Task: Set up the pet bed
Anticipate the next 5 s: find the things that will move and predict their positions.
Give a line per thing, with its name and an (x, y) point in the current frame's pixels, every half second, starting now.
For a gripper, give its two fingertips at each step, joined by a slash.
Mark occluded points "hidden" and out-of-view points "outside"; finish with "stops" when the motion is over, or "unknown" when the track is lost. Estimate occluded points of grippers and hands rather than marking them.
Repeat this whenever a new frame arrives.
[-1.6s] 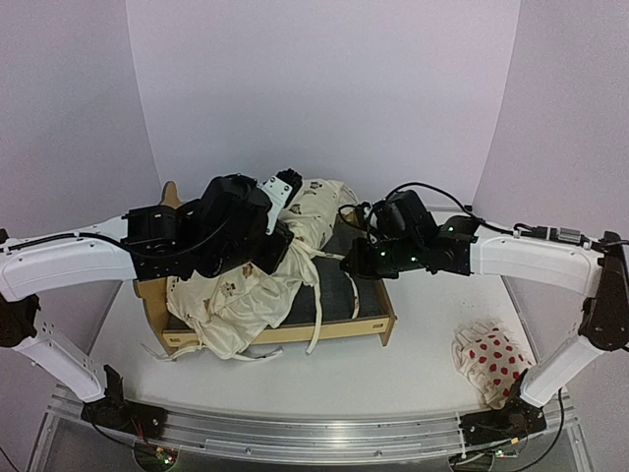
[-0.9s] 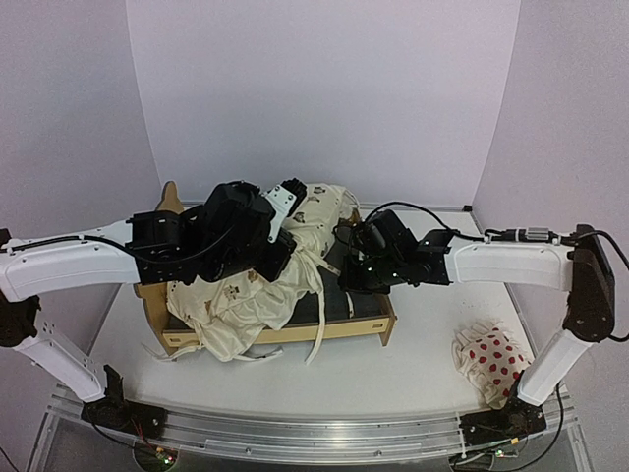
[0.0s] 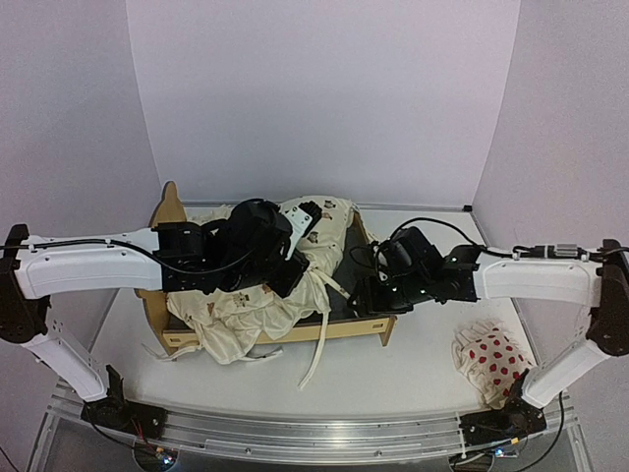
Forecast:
robot's right gripper: (349, 304)/(370, 304) (385, 340)/(405, 335) (363, 379)/(379, 363) (347, 364)/(363, 346) (338, 349)/(354, 335) (337, 332)/(356, 321) (338, 315)/(347, 312) (351, 310)/(351, 310) (348, 325)/(358, 319) (368, 288)/(392, 281) (372, 281)/(384, 279)

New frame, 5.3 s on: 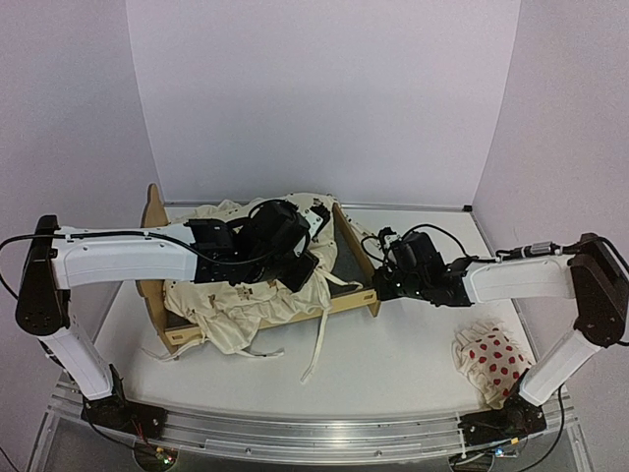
wooden pet bed frame: (254, 267) (252, 269) (251, 272) (251, 273) (251, 273) (252, 273) (253, 274) (257, 273) (263, 272) stops
cream bear-print cushion with ties: (254, 265) (253, 267) (253, 271) (259, 272) (261, 272) (262, 272) (264, 273) (268, 271) (274, 269) stops
robot's left gripper: (306, 260)/(306, 260) (302, 258)/(309, 263) (294, 255)/(318, 270) (297, 257)/(335, 286) (299, 316)/(323, 346) (309, 347)/(327, 368) (325, 339)/(337, 349) (335, 328)/(347, 337) (342, 319)/(353, 325) (353, 321)/(353, 322) (359, 336)/(359, 337)
robot's right gripper: (376, 279)/(378, 279) (375, 286)/(378, 285) (377, 288)/(380, 287) (379, 285)/(382, 284) (381, 283)/(384, 282) (384, 285)/(387, 284) (385, 288)/(388, 287) (388, 286)/(391, 285) (394, 284)/(397, 284) (396, 290)/(399, 290) (396, 292)/(399, 291)

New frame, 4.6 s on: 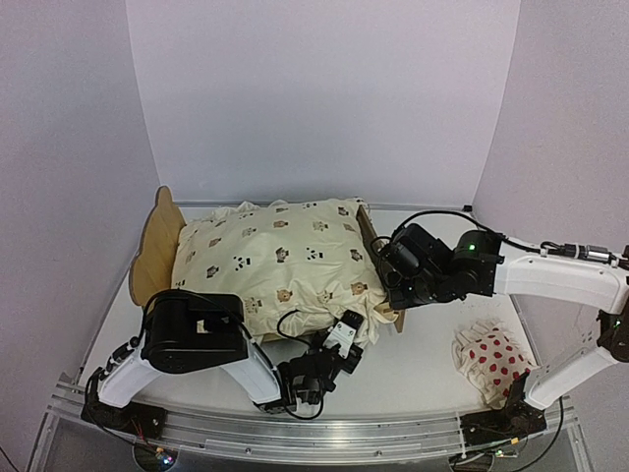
robot's left gripper: (354, 322)/(354, 322) (359, 342)/(359, 342) (353, 381)/(353, 381) (335, 387)/(335, 387) (325, 390)/(325, 390) (319, 383)/(320, 383) (357, 379)/(358, 379) (353, 383)/(379, 402) (314, 365)/(337, 380) (305, 370)/(320, 382) (321, 373)/(322, 373)
robot's right gripper: (396, 291)/(399, 290) (395, 292)/(399, 291) (390, 291)/(393, 291) (383, 287)/(386, 287) (376, 284)/(387, 284) (388, 304)/(413, 303) (379, 324)/(400, 324) (381, 323)/(399, 322) (371, 328)/(387, 324) (364, 323)/(376, 319) (366, 323)/(376, 318)

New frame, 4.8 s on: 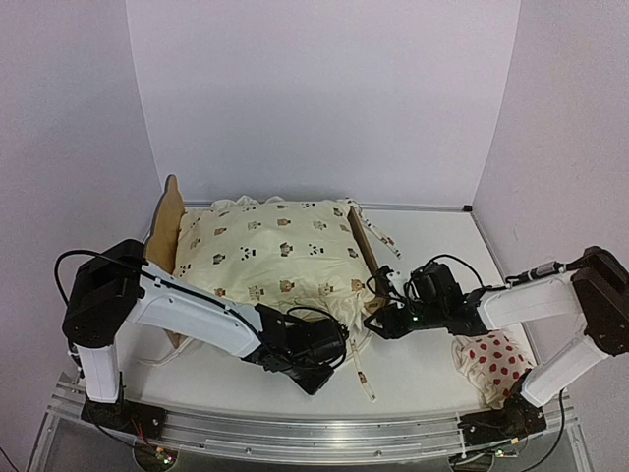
robot's left gripper: (312, 371)/(321, 379) (325, 372)/(325, 372) (320, 373)/(320, 373) (317, 375)/(317, 375) (328, 372)/(328, 372) (367, 344)/(367, 344) (376, 337)/(376, 337) (381, 333)/(381, 333) (354, 316)/(354, 316) (362, 315)/(362, 315) (371, 313)/(371, 313)
robot's right gripper: (365, 323)/(377, 318) (368, 324)/(378, 320) (366, 335)/(379, 329) (366, 326)/(370, 325) (373, 321)/(373, 321) (379, 322)/(379, 322) (387, 324)/(387, 324) (389, 326)/(389, 326) (387, 320)/(387, 320) (386, 323)/(386, 323) (375, 334)/(381, 332)

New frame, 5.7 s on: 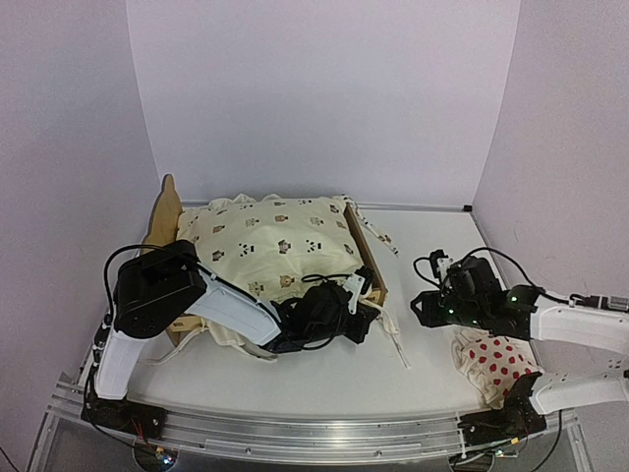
robot's left gripper: (375, 312)/(375, 312) (375, 313)/(375, 313) (375, 313)/(375, 313) (374, 314)/(374, 314) (372, 314)/(374, 315) (354, 313)/(368, 319) (350, 331)/(370, 341) (354, 337)/(372, 349) (370, 341)/(370, 341) (357, 346)/(357, 346) (335, 351)/(335, 351)
robot's right gripper: (412, 305)/(427, 303) (389, 319)/(402, 315) (378, 319)/(391, 314) (377, 318)/(386, 315) (379, 316)/(379, 316) (384, 309)/(384, 309) (374, 300)/(374, 300) (371, 298)/(371, 298) (373, 298)/(373, 298) (378, 283)/(378, 283) (387, 254)/(387, 254)

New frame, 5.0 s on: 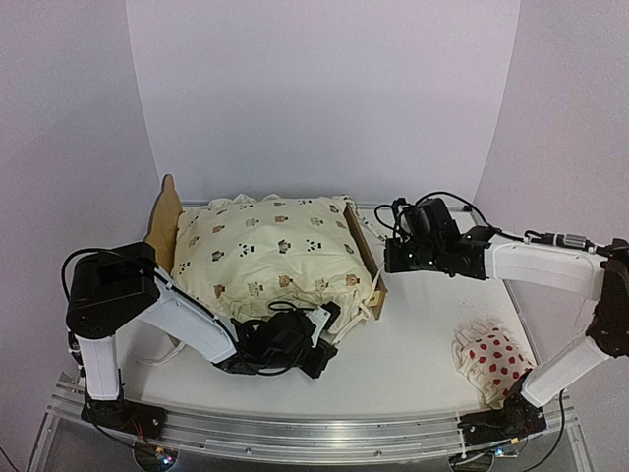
wooden pet bed frame: (260, 260) (260, 260) (261, 260) (261, 260) (260, 260) (260, 260) (267, 260) (289, 265) stops
cream bear-print cushion with ties: (270, 262) (270, 262) (271, 263) (270, 263) (270, 263) (270, 263) (277, 262) (301, 269) stops
robot's left gripper: (335, 351)/(335, 351) (318, 355)/(318, 355) (314, 351)/(314, 351) (308, 349)/(309, 350) (288, 350)/(303, 355) (255, 341)/(268, 344) (235, 329)/(247, 331) (230, 319)/(240, 321) (227, 312)/(237, 314) (238, 317)/(248, 318) (242, 318)/(252, 320)
robot's right gripper: (387, 254)/(387, 254) (411, 227)/(411, 227) (431, 233)/(431, 233) (417, 229)/(417, 229) (384, 250)/(398, 257) (359, 241)/(377, 245) (371, 255)/(375, 256) (389, 295)/(401, 297) (407, 228)/(424, 232) (392, 216)/(395, 217) (395, 228)/(395, 228)

